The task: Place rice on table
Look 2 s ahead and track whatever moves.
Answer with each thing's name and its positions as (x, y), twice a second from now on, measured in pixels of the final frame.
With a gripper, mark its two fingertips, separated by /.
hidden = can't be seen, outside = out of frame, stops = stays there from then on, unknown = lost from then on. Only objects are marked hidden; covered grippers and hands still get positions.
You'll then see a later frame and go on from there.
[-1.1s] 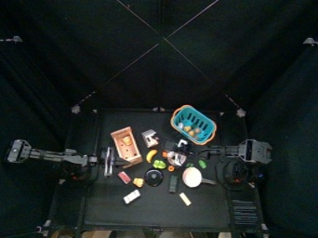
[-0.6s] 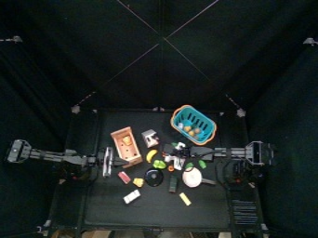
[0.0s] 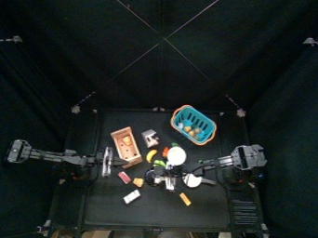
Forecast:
robot's right gripper: (160, 182)/(160, 173) (155, 195)/(155, 186) (155, 197)/(155, 188) (155, 195)/(156, 186) (156, 198)/(156, 189)

